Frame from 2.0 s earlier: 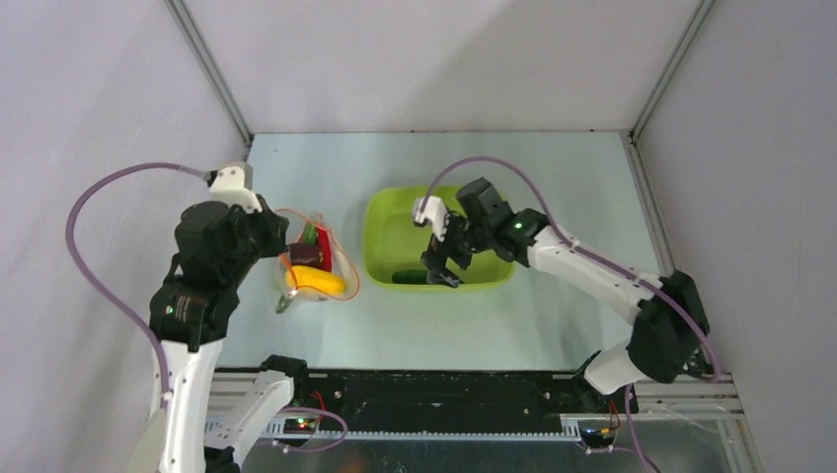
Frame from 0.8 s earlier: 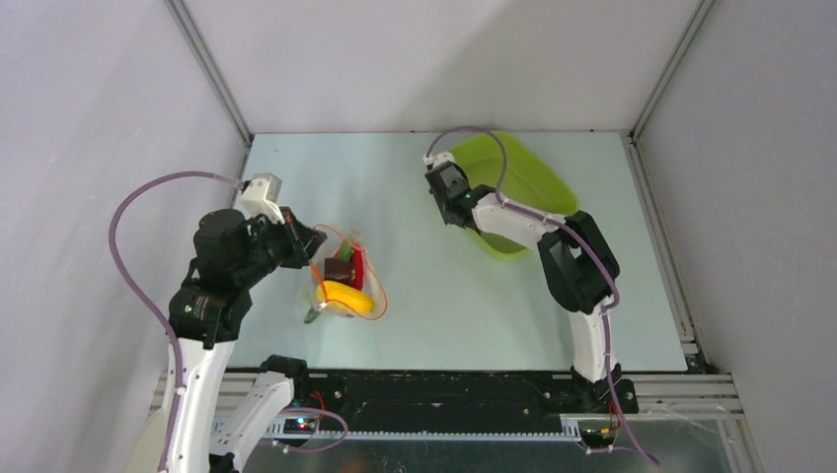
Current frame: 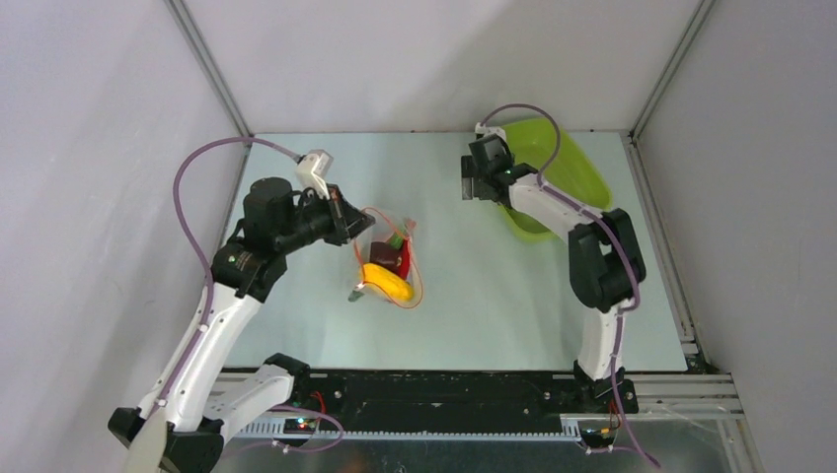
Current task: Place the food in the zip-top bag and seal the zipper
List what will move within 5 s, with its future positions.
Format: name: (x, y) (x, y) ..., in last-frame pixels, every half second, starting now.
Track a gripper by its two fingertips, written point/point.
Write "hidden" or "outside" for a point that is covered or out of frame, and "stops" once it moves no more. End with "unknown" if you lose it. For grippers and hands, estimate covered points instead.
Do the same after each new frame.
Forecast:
clear zip-top bag with orange zipper: (387, 260) (398, 248) (403, 243) (407, 241) (406, 240) (404, 241) (402, 242) (401, 244) (398, 245) (400, 246) (406, 247)
dark green cucumber: (506, 196) (509, 186) (512, 184) (515, 184) (506, 161) (427, 200) (391, 230) (409, 237) (417, 239) (418, 240) (421, 245)
yellow toy vegetable: (387, 282) (397, 269) (401, 264) (403, 261) (403, 261) (402, 263) (402, 266) (403, 269) stops
red chili pepper: (405, 260) (415, 247) (418, 240) (418, 235) (418, 235) (418, 237) (417, 241) (416, 246) stops
dark maroon food piece: (385, 255) (396, 245) (400, 241) (401, 239) (400, 239) (400, 240) (400, 241) (400, 243) stops
left gripper: (374, 217)/(373, 222) (391, 206)/(390, 211) (396, 202)/(394, 207) (396, 200)/(395, 205) (394, 201)/(393, 206) (390, 201)/(389, 206) (390, 203)/(389, 209) (392, 207)/(391, 212) (396, 209)/(394, 214) stops
right gripper: (467, 199)/(487, 200) (498, 174)/(515, 174) (508, 179)/(523, 179) (511, 193)/(526, 193) (500, 172)/(509, 183) (423, 215)/(438, 230) (390, 248)/(407, 264) (410, 253)/(425, 270) (417, 255)/(431, 276) (424, 254)/(436, 275) (442, 252)/(449, 267)

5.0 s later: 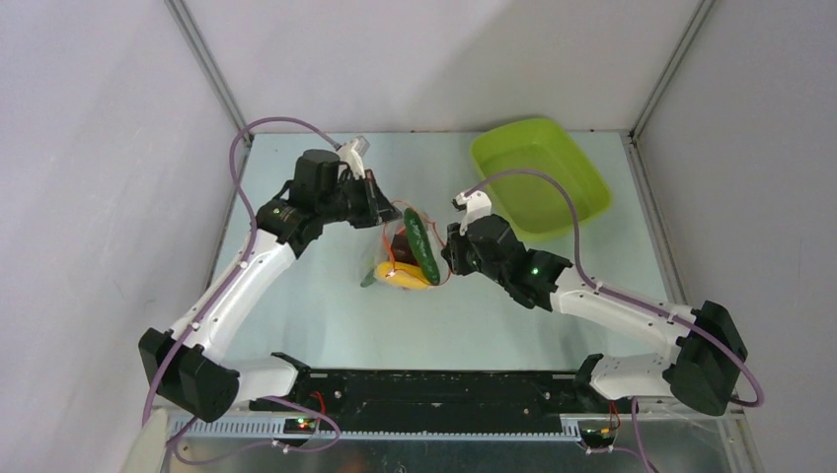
clear zip-top bag with orange zipper: (407, 247) (416, 250) (440, 262) (449, 266) (460, 274) (472, 272) (480, 264) (486, 265) (494, 264) stops
dark green cucumber: (421, 246) (429, 250) (451, 270) (463, 263) (475, 265) (485, 265) (494, 261) (499, 260) (504, 260) stops
yellow toy vegetable: (403, 274) (411, 278) (430, 295) (439, 297) (452, 305) (462, 299) (467, 282) (474, 281) (479, 277) stops
red chili pepper: (420, 251) (428, 255) (457, 296) (460, 283) (477, 290) (490, 291) (496, 287) (500, 287) (505, 287) stops
dark maroon food piece: (405, 247) (412, 251) (436, 270) (439, 272) (451, 279) (461, 276) (467, 265) (472, 264) (478, 263) stops
left gripper: (400, 212)/(399, 217) (408, 216)/(407, 221) (430, 222)/(429, 227) (431, 243)/(439, 256) (415, 256)/(429, 284) (418, 270)/(430, 303) (425, 268)/(439, 299) (435, 256)/(449, 283) (450, 253)/(458, 275) (461, 253)/(463, 267) (464, 255)/(465, 265)
right gripper: (443, 252)/(450, 267) (445, 253)/(451, 267) (450, 255)/(454, 261) (473, 257)/(476, 263) (484, 255)/(486, 261) (492, 247)/(494, 252) (500, 233)/(502, 239) (509, 235)/(511, 240) (519, 236)/(522, 242) (525, 240)/(527, 245) (525, 241)/(528, 247)

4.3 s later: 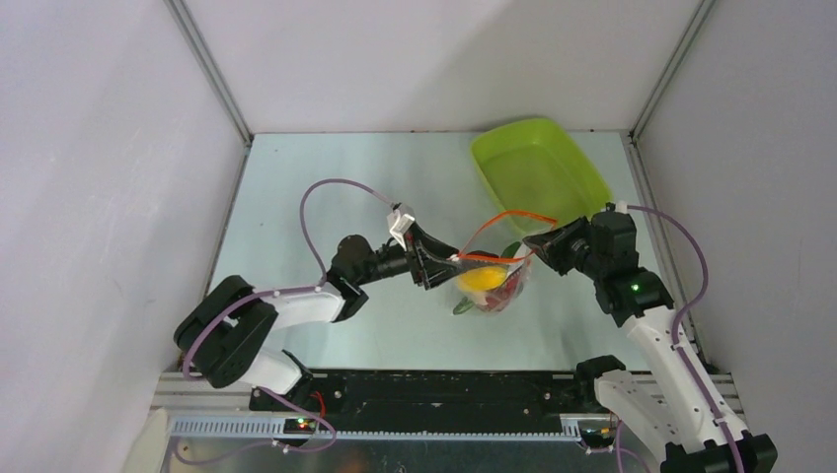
clear zip-top bag with orange zipper: (498, 264) (499, 264) (499, 264) (489, 270) (464, 284) (455, 291) (458, 291) (457, 292) stops
dark green cucumber: (506, 261) (507, 261) (507, 261) (501, 267) (484, 280) (476, 285) (477, 285) (477, 285) (476, 286) (474, 287) (469, 289)
yellow toy vegetable: (483, 278) (483, 277) (484, 276) (475, 280) (455, 292) (446, 299) (445, 301) (445, 303) (444, 303) (440, 303) (434, 301)
red chili pepper: (507, 287) (507, 287) (506, 287) (496, 294) (471, 307) (460, 313) (459, 314) (459, 316) (458, 317) (455, 318) (449, 316)
dark maroon food piece: (481, 263) (482, 263) (482, 263) (475, 268) (457, 278) (449, 284) (449, 286) (449, 287) (448, 287) (445, 288) (440, 287)
left gripper: (460, 252)/(463, 268) (463, 254)/(465, 266) (466, 256)/(466, 264) (460, 262)/(460, 267) (446, 272)/(446, 277) (440, 277)/(440, 282) (440, 279)/(440, 284) (438, 279)/(438, 284) (438, 279)/(438, 284) (433, 280)/(433, 285) (424, 278)/(424, 283)
right gripper: (524, 239)/(527, 244) (525, 241)/(528, 246) (525, 242)/(528, 249) (510, 246)/(514, 259) (473, 254)/(475, 279) (446, 260)/(451, 287) (433, 262)/(442, 284) (430, 260)/(440, 280) (428, 263)/(438, 280) (429, 269)/(437, 279) (441, 272)/(445, 278)

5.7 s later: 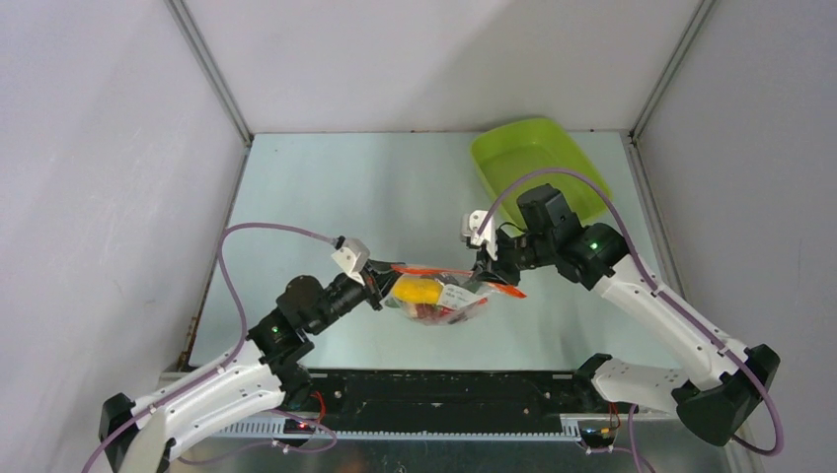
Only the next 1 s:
dark maroon food piece: (429, 282) (426, 277) (429, 265)
left gripper: (398, 268)/(399, 273) (392, 261)/(394, 267) (394, 247)/(394, 252)
right gripper: (473, 273)/(477, 278) (503, 268)/(506, 274) (509, 250)/(511, 258)

